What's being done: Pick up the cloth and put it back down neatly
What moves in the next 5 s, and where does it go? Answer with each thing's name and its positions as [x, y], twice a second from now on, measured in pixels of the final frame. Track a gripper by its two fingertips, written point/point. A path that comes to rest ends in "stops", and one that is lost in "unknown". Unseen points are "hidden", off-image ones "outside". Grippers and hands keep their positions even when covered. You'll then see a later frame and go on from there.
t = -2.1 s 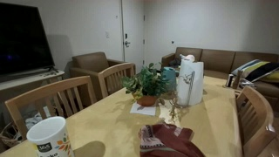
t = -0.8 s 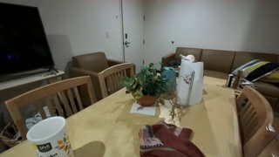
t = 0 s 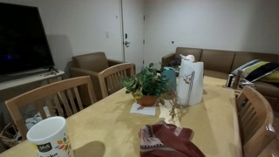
gripper: outside [277, 74]/outside [277, 98]/outside outside outside outside [267, 144]/outside [238, 139]/outside [237, 141]/outside outside outside

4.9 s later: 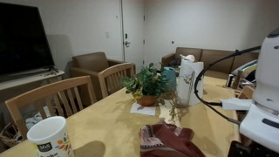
gripper: outside outside outside outside outside outside outside outside outside outside [208, 149]/[209, 149]

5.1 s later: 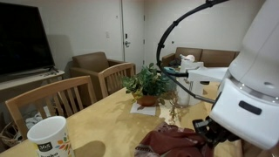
red patterned cloth: [175, 145] [193, 141] [210, 129] [227, 117] [236, 108] [237, 102] [237, 97] [244, 83] [242, 68] [244, 85] [254, 113]
gripper: [208, 144]/[209, 144] [216, 118]/[217, 118] [230, 97]/[231, 98] [271, 45]/[273, 46] outside outside outside outside outside outside outside

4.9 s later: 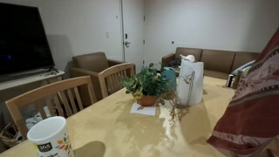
red patterned cloth: [253, 111] [260, 124] [259, 110] [250, 97] [245, 96] [212, 105] [194, 108] [188, 111] [186, 118] [184, 128] [181, 127]
gripper: outside outside outside outside [270, 12]/[271, 12] [222, 34]/[223, 34] [194, 38]/[195, 39] [186, 41]/[187, 41] [188, 66]/[189, 66] [182, 80]/[182, 80] [175, 74]/[176, 75]

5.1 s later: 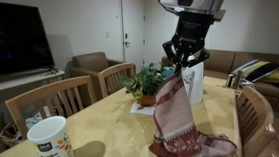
red patterned cloth: [180, 127] [179, 129] [177, 130] [173, 127] [170, 127] [169, 128] [171, 135] stops
gripper: [175, 75]/[176, 75] [175, 78]/[175, 78] [165, 81]/[166, 81] [153, 76]/[153, 76] [142, 77]/[142, 77] [142, 80]/[143, 80] [142, 95]/[142, 96] [139, 97]/[140, 98] [137, 98]/[137, 98] [137, 99]/[137, 99] [134, 95]/[135, 95]

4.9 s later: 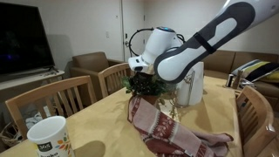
gripper: [134, 95]/[135, 95] [131, 95]/[135, 97] [122, 99]/[135, 107] [131, 105]/[151, 109] [165, 108]/[188, 102] [175, 116]/[197, 105] [181, 129]/[202, 115] [195, 144]/[210, 124] [186, 146]/[198, 126] [167, 143]/[180, 126] [173, 147]/[184, 127]

